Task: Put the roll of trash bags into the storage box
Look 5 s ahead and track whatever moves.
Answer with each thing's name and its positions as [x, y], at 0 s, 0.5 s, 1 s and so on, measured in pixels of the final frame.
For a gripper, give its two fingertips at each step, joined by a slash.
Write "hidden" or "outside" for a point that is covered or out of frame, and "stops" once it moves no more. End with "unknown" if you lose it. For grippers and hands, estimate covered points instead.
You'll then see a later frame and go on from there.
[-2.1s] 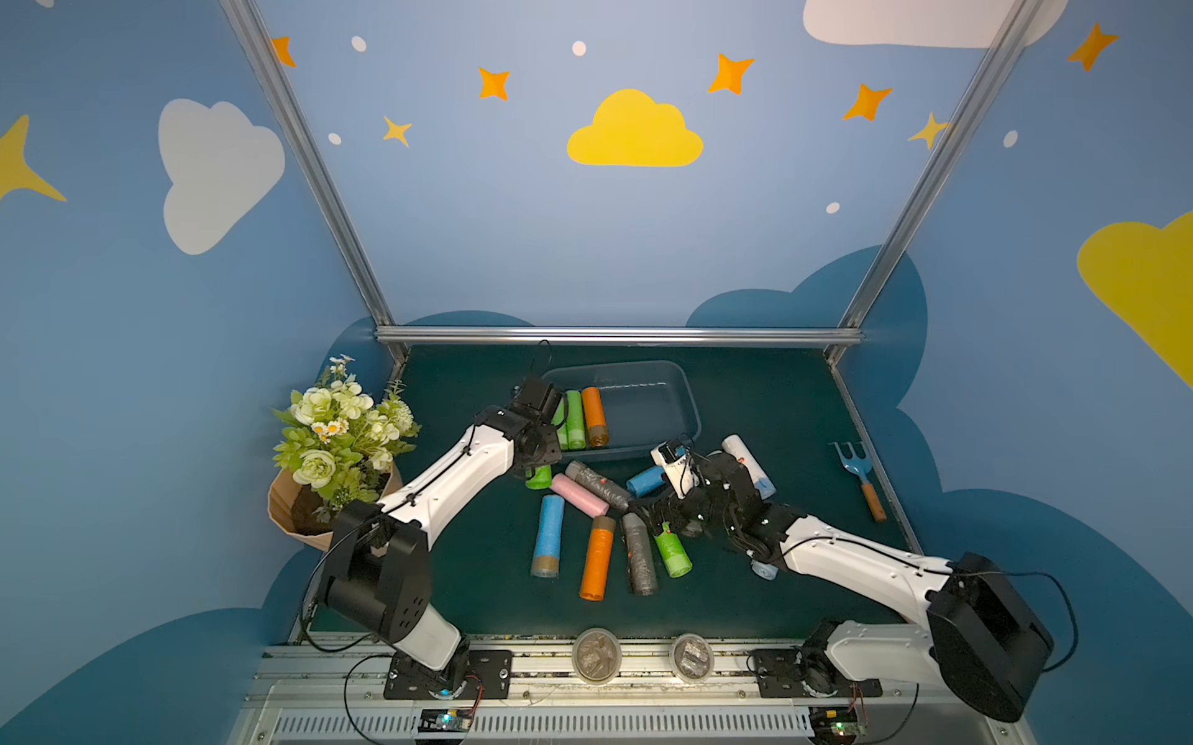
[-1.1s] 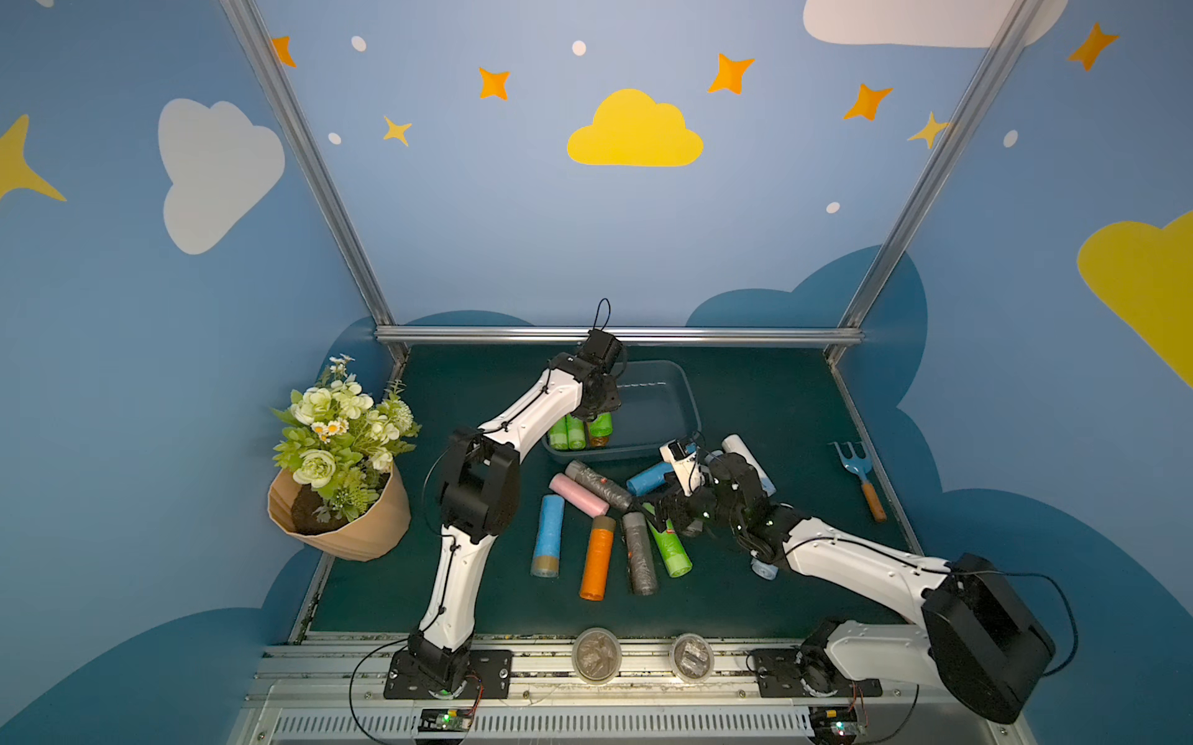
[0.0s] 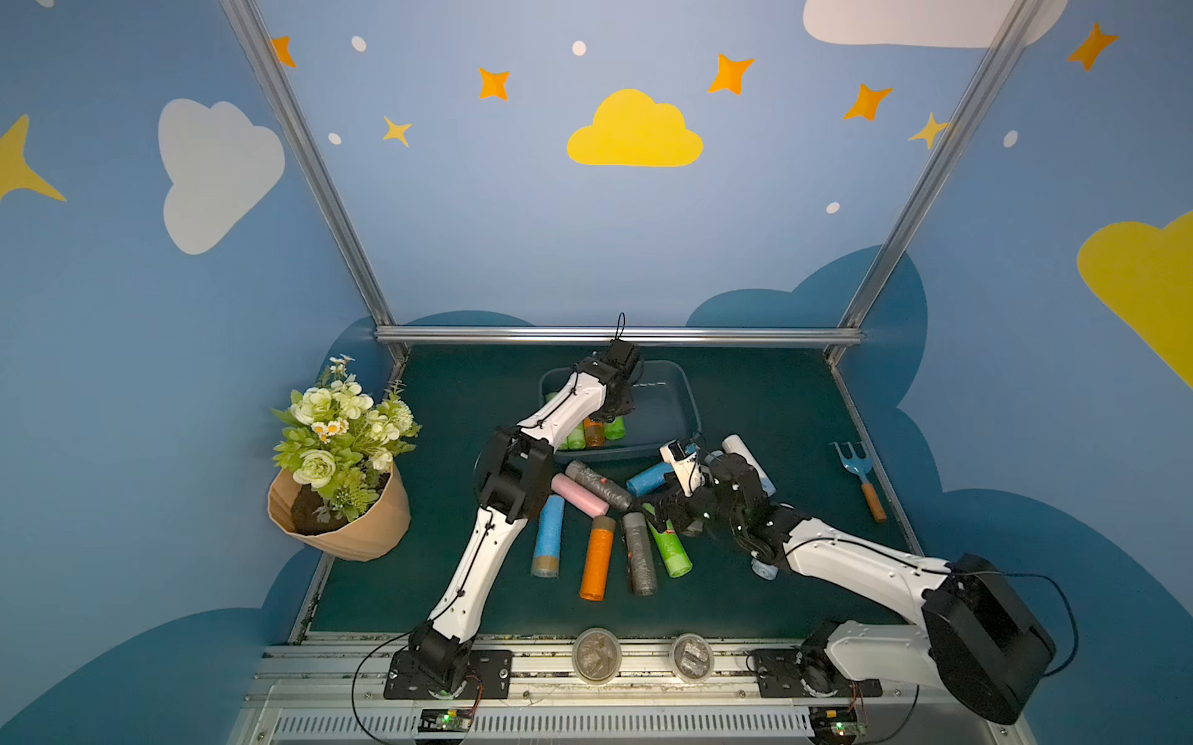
robot's left gripper: [604, 410]/[620, 407] [602, 410]/[618, 406] [602, 410]/[619, 407] [602, 411]/[620, 408] [603, 412]/[622, 408] [603, 413]/[624, 410] [601, 410]/[623, 408] [578, 434]/[601, 431] [536, 503]/[561, 500] [536, 533]/[563, 531] [540, 534]/[565, 534]
robot's right gripper: [635, 500]/[663, 478] [635, 500]/[663, 478] [635, 501]/[663, 478] [635, 500]/[664, 478] [636, 500]/[664, 478] [636, 500]/[664, 478] [638, 498]/[666, 476] [638, 499]/[667, 477] [612, 541]/[633, 502] [596, 584]/[605, 534] [597, 587]/[605, 537]

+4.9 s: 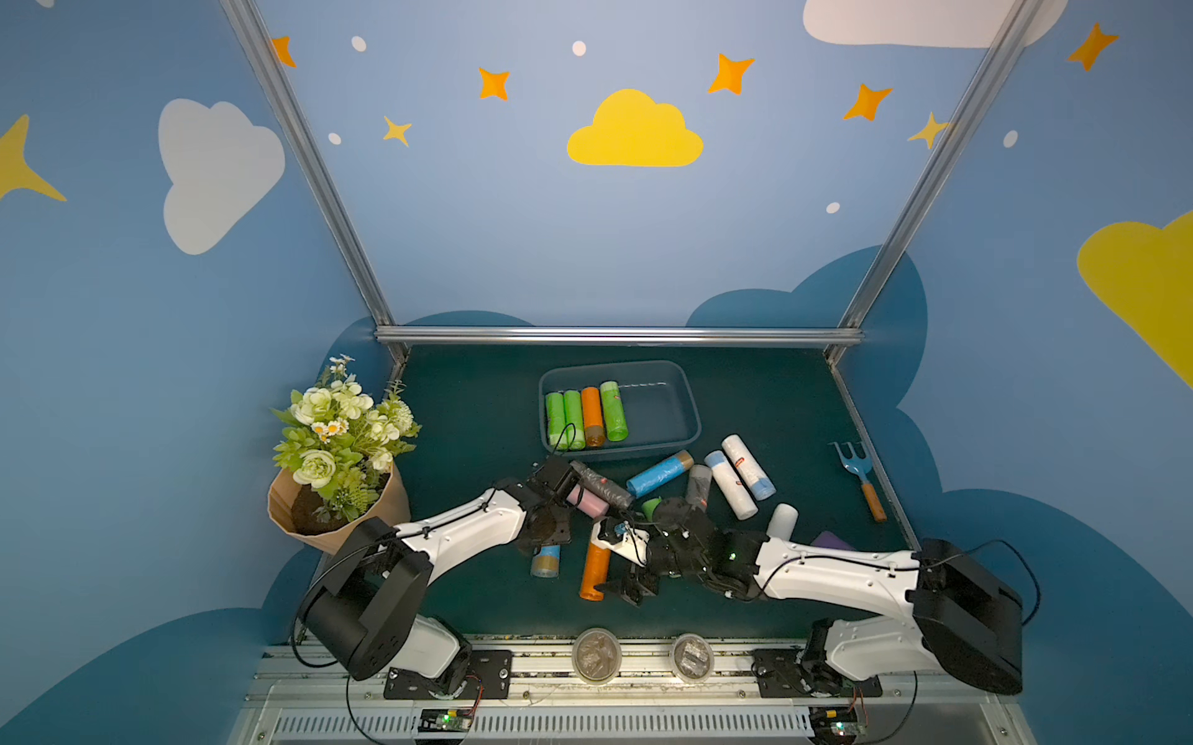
blue trash bag roll: [548, 536] [544, 536] [541, 535] [559, 497] [598, 440] [630, 400] [638, 403] [640, 408] stops
robot's left gripper: [540, 534]/[566, 533] [538, 533]/[559, 533] [535, 532]/[552, 532] [554, 491]/[571, 490] [594, 433]/[610, 432] [624, 394]/[640, 393] [637, 398]/[651, 397] [637, 405]/[651, 404] [628, 406]/[642, 405] stops
robot's right gripper: [597, 587]/[605, 537] [598, 582]/[607, 533] [611, 544]/[626, 504] [621, 519]/[643, 489] [639, 499]/[666, 480] stops

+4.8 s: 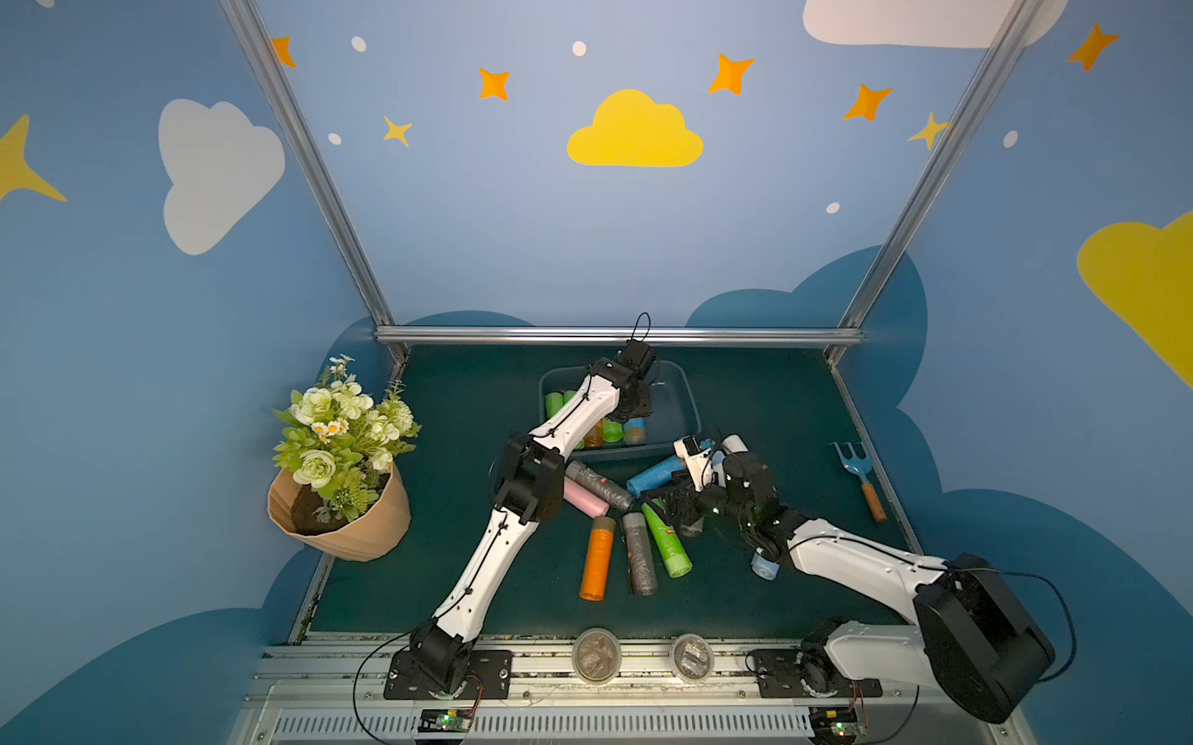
green trash bag roll: [667, 538] [667, 538] [667, 538] [667, 538] [667, 538] [667, 538] [667, 538] [666, 537] [664, 535] [672, 524] [678, 468]
robot's left gripper: [624, 410]/[641, 409] [624, 409]/[643, 408] [623, 408]/[644, 408] [626, 393]/[648, 392] [599, 418]/[628, 419] [539, 518]/[582, 519] [551, 538]/[585, 546] [562, 547]/[595, 554] [563, 546]/[595, 554] [550, 538]/[585, 543] [535, 497]/[571, 492]
robot's right gripper: [644, 494]/[671, 476] [644, 494]/[671, 477] [644, 494]/[671, 477] [647, 491]/[674, 475] [651, 489]/[679, 475] [652, 501]/[681, 485] [672, 549]/[696, 536] [668, 557]/[687, 546] [665, 553]/[677, 545] [676, 547]/[687, 540] [685, 484]/[698, 480]

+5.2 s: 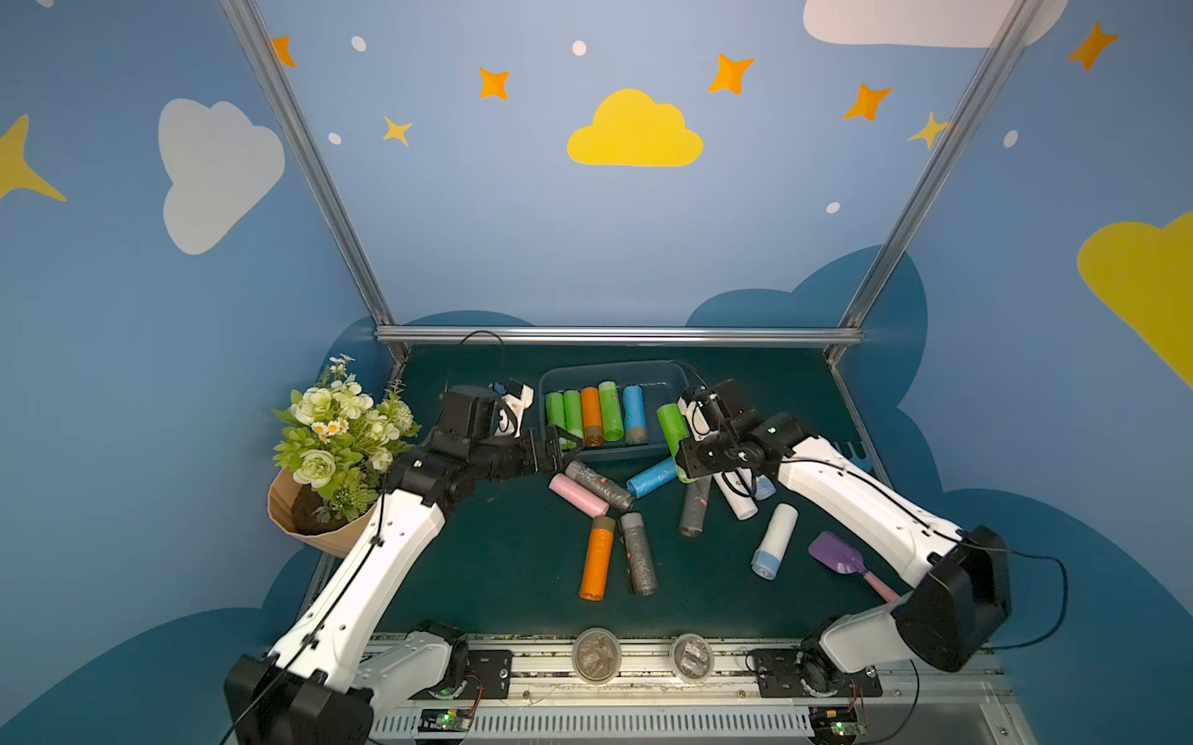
green trash bag roll: [677, 440] [658, 397] [658, 406] stops
robot's left gripper: [545, 450]/[582, 447] [556, 419]/[591, 421] [544, 414]/[581, 418] [541, 423]/[577, 422] [541, 426]/[577, 424] [540, 431]/[577, 428] [542, 430]/[578, 427] [548, 438]/[586, 437] [558, 457]/[598, 467] [540, 519]/[580, 529] [537, 519]/[578, 529]
robot's right gripper: [679, 459]/[691, 456] [656, 410]/[667, 409] [655, 419]/[665, 418] [649, 421]/[659, 421] [649, 421]/[659, 421] [647, 421]/[662, 421] [647, 416]/[663, 415] [651, 421]/[669, 419] [635, 484]/[659, 477] [636, 540]/[663, 529] [625, 556]/[652, 544]

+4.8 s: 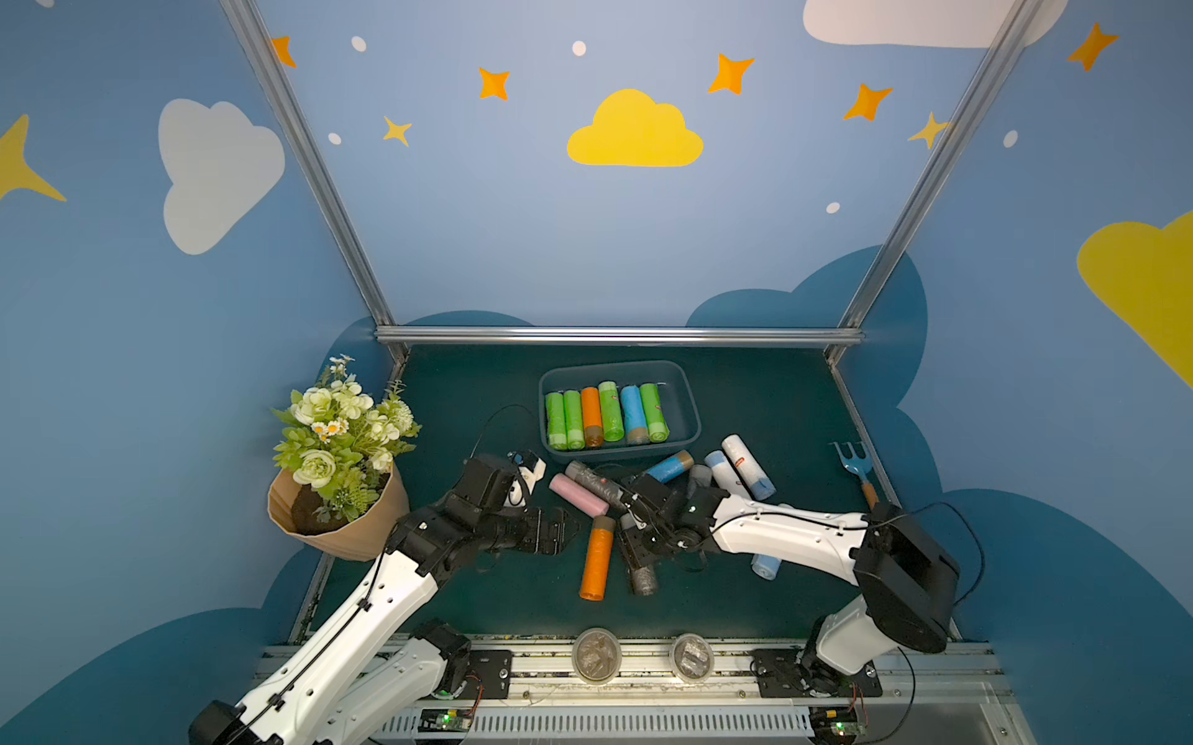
gray trash bag roll: [639, 553] [641, 552] [649, 548] [680, 523] [705, 477] [695, 449] [693, 415] [680, 399] [674, 400] stops
robot's left gripper: [538, 519]/[579, 530] [536, 518]/[578, 529] [536, 518]/[577, 529] [533, 514]/[575, 522] [564, 427]/[606, 437] [560, 411]/[597, 417] stops
robot's right gripper: [623, 553]/[650, 541] [630, 556]/[650, 547] [643, 554]/[654, 550] [675, 528]/[685, 525] [694, 479]/[704, 478] [687, 449]/[697, 448] [684, 414]/[693, 414] [671, 399]/[679, 399] stops

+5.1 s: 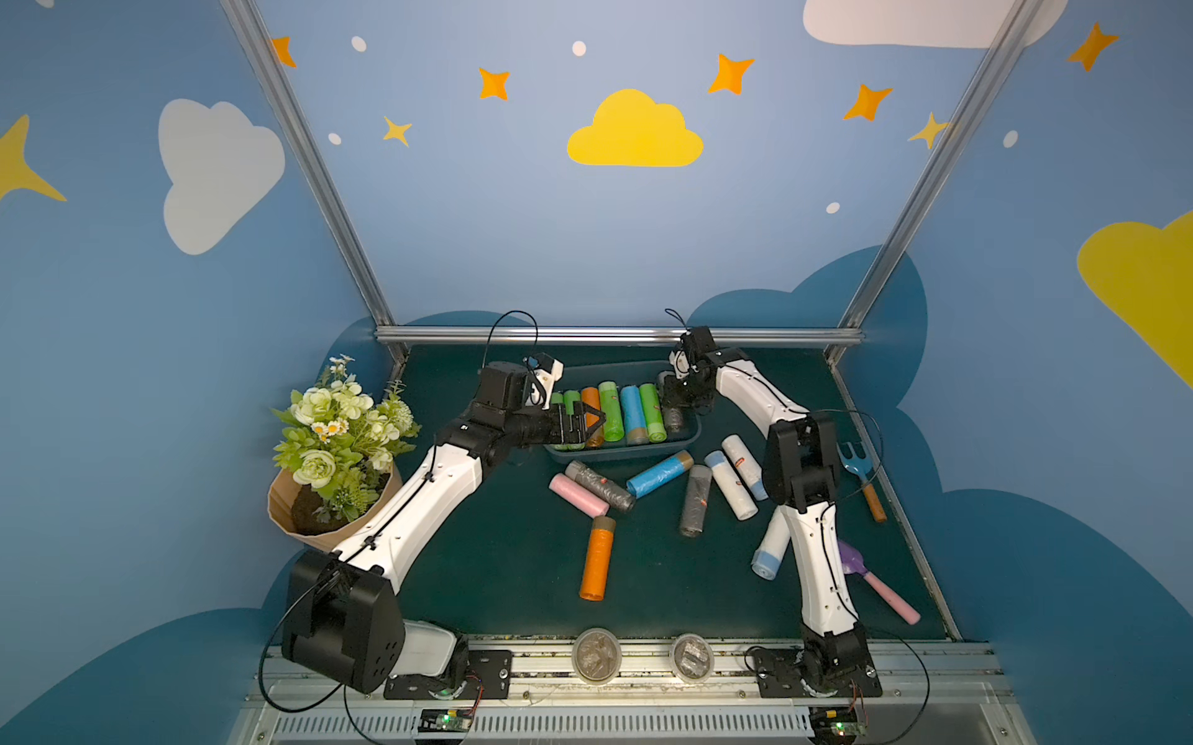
robot's left gripper: [568, 416]/[603, 419] [567, 415]/[602, 418] [568, 416]/[602, 418] [568, 415]/[602, 418] [568, 415]/[602, 418] [577, 419]/[611, 424] [597, 429]/[630, 448] [604, 472]/[625, 511] [620, 486]/[632, 533] stops
robot's right gripper: [664, 402]/[674, 402] [661, 402]/[673, 403] [659, 403]/[673, 403] [659, 403]/[674, 403] [664, 400]/[680, 400] [669, 404]/[686, 403] [676, 454]/[700, 452] [689, 507]/[722, 507] [682, 509]/[714, 510] [685, 506]/[704, 508] [691, 508]/[704, 509]

